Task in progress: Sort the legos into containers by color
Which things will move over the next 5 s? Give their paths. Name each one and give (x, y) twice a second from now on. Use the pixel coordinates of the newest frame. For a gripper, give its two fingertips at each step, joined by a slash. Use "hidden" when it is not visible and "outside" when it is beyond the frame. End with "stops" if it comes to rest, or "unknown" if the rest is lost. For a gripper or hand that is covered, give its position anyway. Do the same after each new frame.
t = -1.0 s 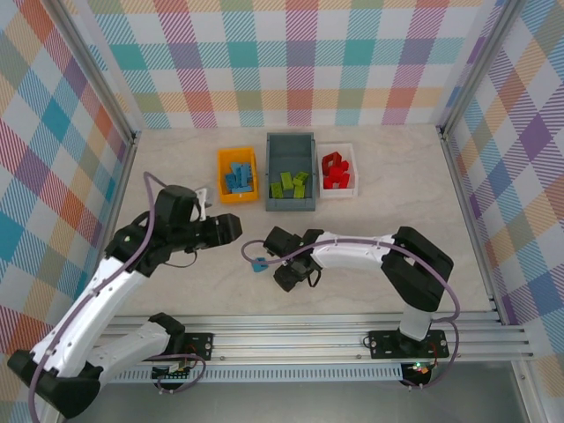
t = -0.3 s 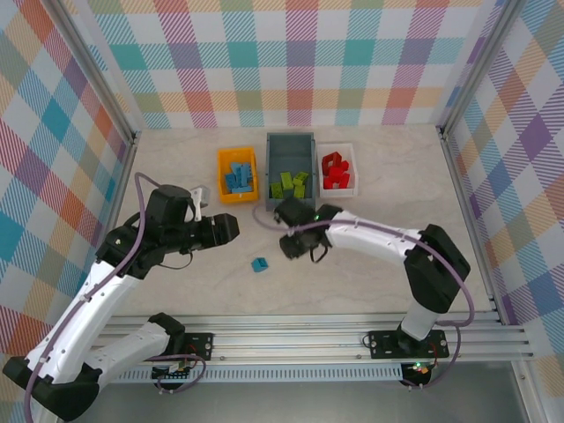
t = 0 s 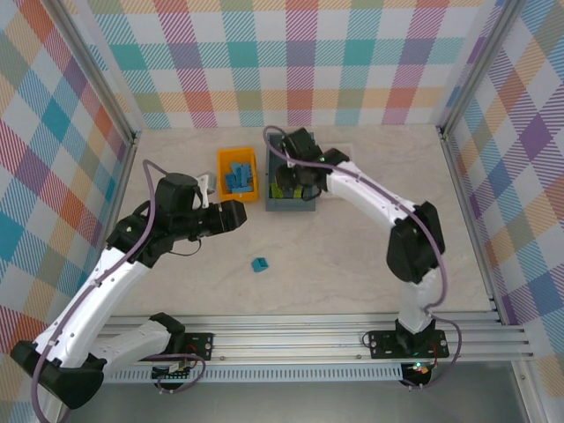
teal blue lego brick: (259, 264) (259, 264) (259, 264) (259, 264) (259, 264) hidden hidden (232, 184) stops
robot's left gripper: (226, 217)/(244, 212) (232, 210)/(251, 206) (235, 211)/(253, 207) (232, 240)/(254, 238) (245, 260)/(266, 276) (254, 260)/(265, 272) (242, 222)/(251, 225) (233, 179)/(241, 178) (226, 180)/(245, 178) (192, 166)/(224, 154) (157, 240)/(191, 233)
robot's right gripper: (281, 181)/(291, 179) (279, 161)/(289, 161) (277, 167)/(292, 167) (279, 152)/(296, 151) (289, 250)/(308, 240) (302, 253)/(320, 244) (297, 248)/(315, 240) (272, 221)/(291, 215) (273, 217)/(293, 212) (324, 189)/(356, 188) (381, 230)/(414, 235)

